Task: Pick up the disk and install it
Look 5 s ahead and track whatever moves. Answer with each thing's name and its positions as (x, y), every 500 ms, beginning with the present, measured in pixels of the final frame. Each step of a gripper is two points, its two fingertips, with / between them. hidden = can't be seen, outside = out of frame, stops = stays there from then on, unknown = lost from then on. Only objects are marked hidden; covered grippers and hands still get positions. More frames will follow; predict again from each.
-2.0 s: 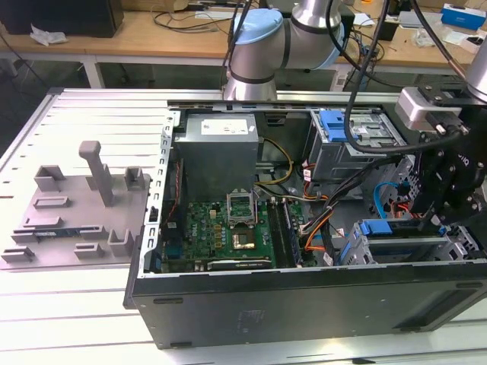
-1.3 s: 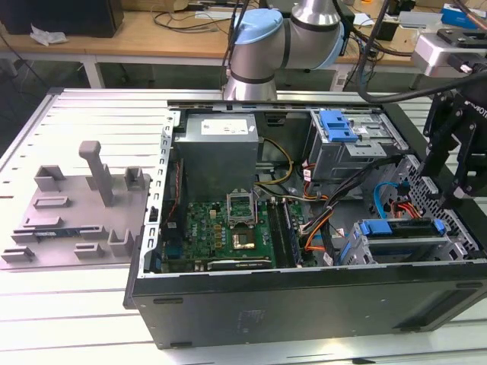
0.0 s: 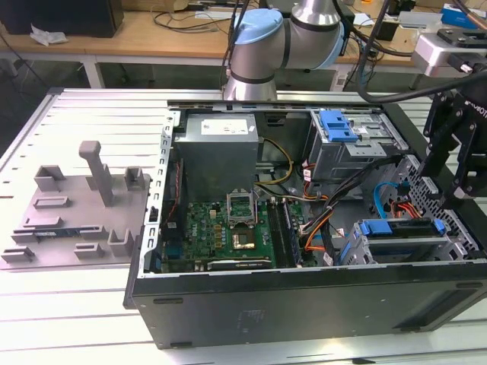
gripper: (430, 176)/(449, 205) (429, 174)/(448, 202) (424, 175)/(445, 201) (420, 177)/(442, 200) (407, 173)/(426, 195) (401, 167)/(419, 186) (403, 172)/(414, 183) (404, 174)/(412, 182) (403, 174)/(411, 182) (402, 175)/(409, 183) (402, 179)/(410, 187)

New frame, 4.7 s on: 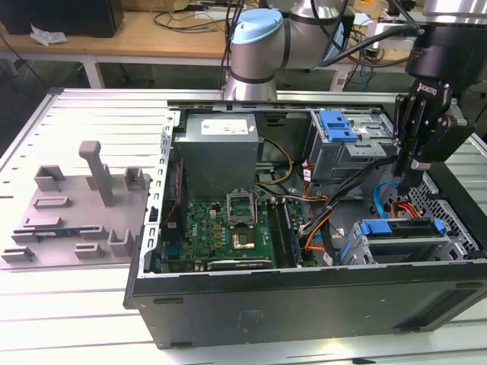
gripper: (402, 177)/(410, 185) (402, 179)/(410, 187) (403, 179)/(412, 188) (402, 181)/(410, 189) (400, 182)/(409, 191) (402, 186)/(406, 189) stops

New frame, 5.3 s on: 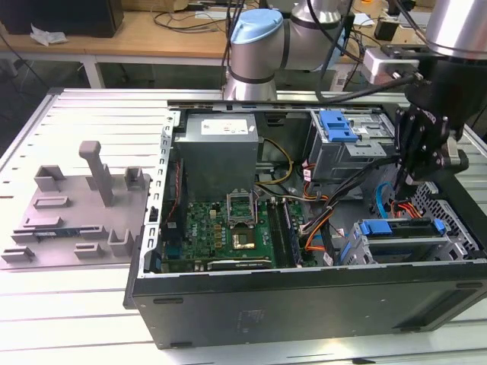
blue SATA cable with black connector: (390, 196) (391, 199) (391, 201) (392, 202) stops
gripper: (402, 190)/(404, 193) (406, 196)/(408, 200) (409, 204)/(411, 208) (409, 206)/(411, 209) (410, 208)/(412, 211) (411, 211)/(413, 215) stops

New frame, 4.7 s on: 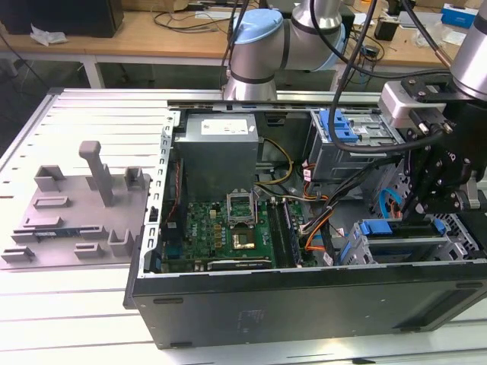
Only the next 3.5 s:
gripper: (411, 213)/(413, 217) (410, 214)/(412, 218) (409, 215)/(411, 219) (408, 217)/(410, 220) (407, 218)/(409, 222) (409, 209)/(415, 220) (419, 189)/(424, 197) (421, 190)/(421, 190)

